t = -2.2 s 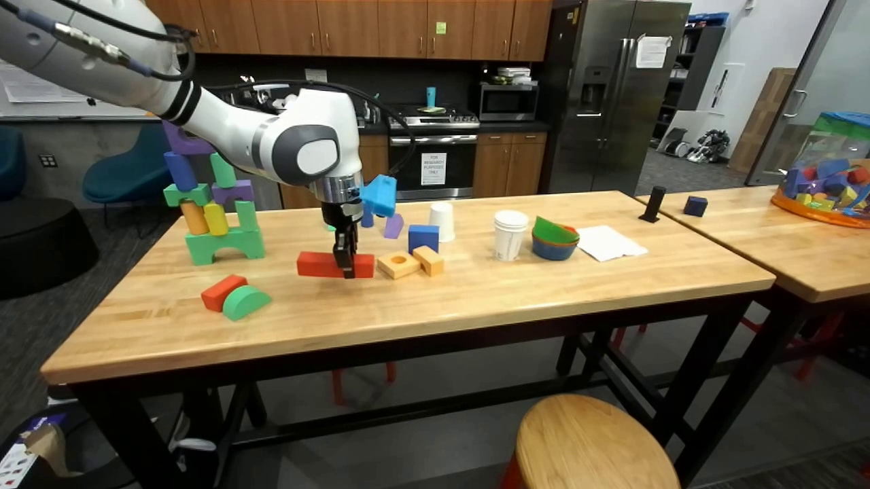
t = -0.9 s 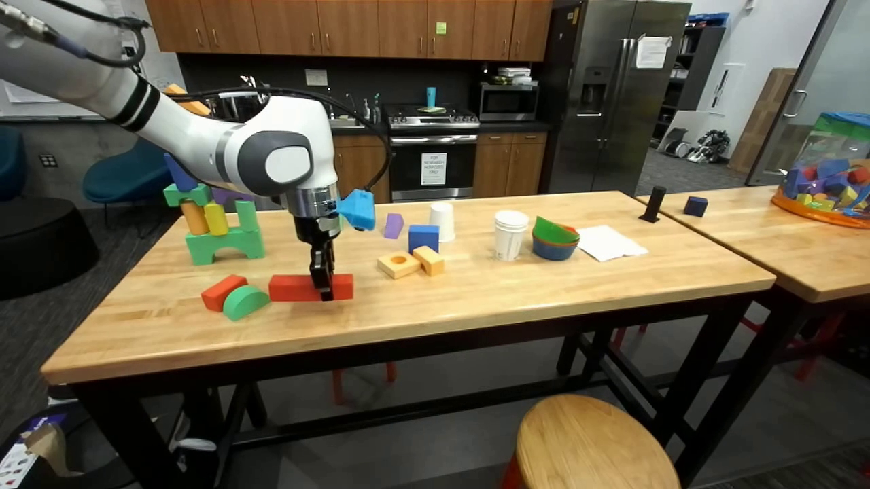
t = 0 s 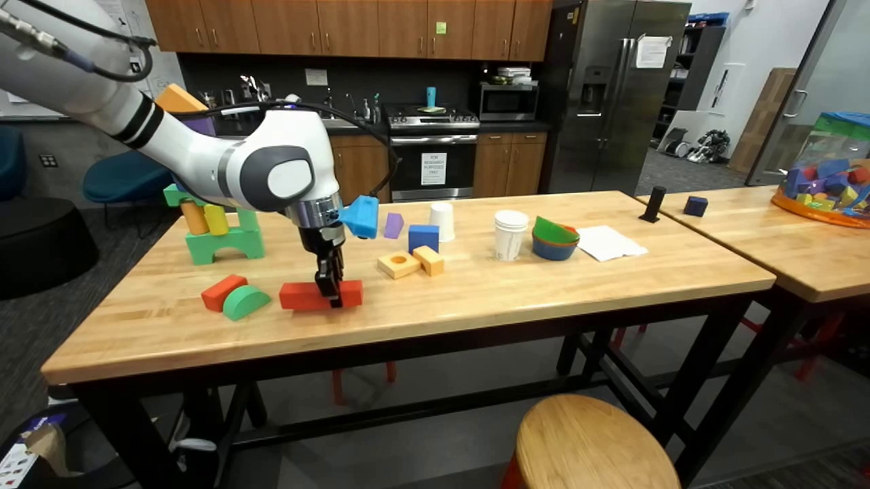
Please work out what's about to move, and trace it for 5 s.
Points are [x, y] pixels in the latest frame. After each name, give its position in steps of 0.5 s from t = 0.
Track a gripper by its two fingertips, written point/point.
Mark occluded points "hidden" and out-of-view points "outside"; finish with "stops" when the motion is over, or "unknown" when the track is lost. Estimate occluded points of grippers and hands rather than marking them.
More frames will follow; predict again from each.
gripper: [340, 295]/[338, 306] [339, 298]/[337, 309] [340, 297]/[339, 308] [343, 300]/[341, 312] [343, 297]/[340, 315] [343, 297]/[340, 315] [343, 297]/[340, 315] [343, 295]/[337, 317] [336, 232]/[327, 252] [383, 202]/[361, 226] [383, 210]/[361, 234]

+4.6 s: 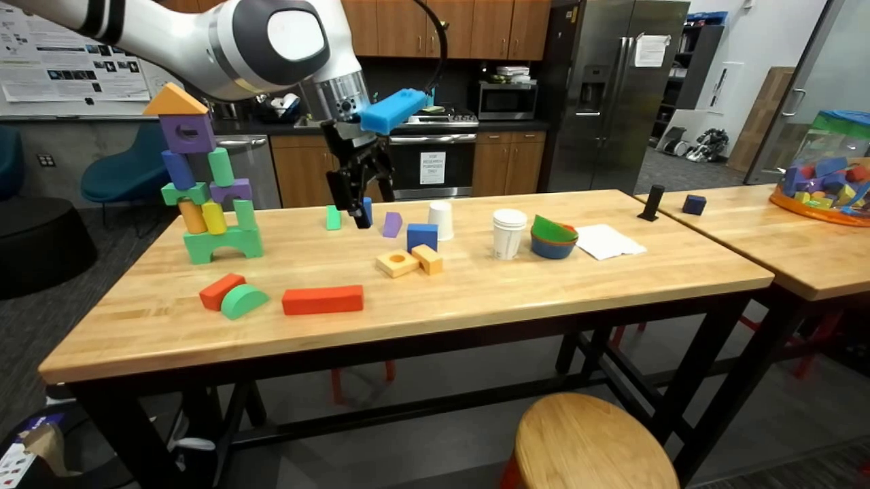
gripper: [389, 205]/[366, 230] [383, 211]/[362, 234] [371, 228]/[334, 247] [371, 240]/[324, 253] [377, 241]/[329, 251] [373, 246]/[325, 254] [354, 263]/[310, 259] [342, 254]/[299, 248] [328, 266]/[280, 260] [330, 269]/[278, 268] [323, 260]/[268, 258]

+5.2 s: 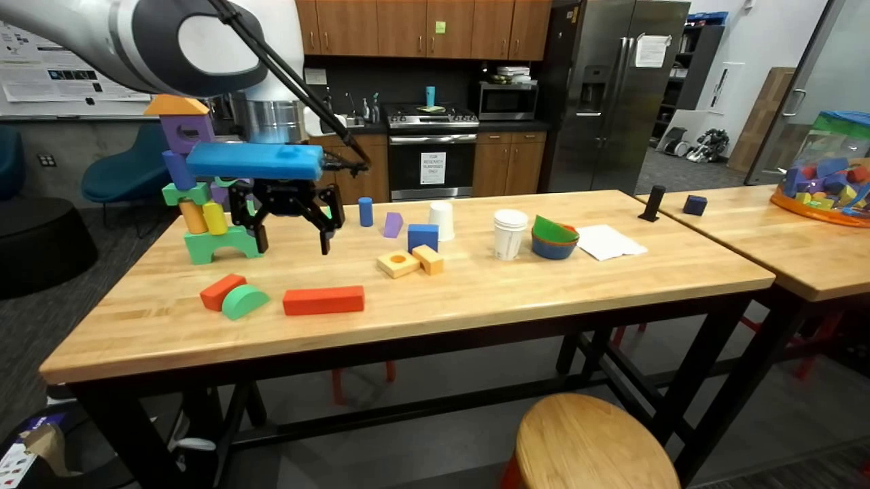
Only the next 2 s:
gripper: [324, 255]/[268, 253] [353, 242]/[296, 248] [364, 218]/[309, 236] [316, 209]/[259, 226] [277, 226]/[218, 241]

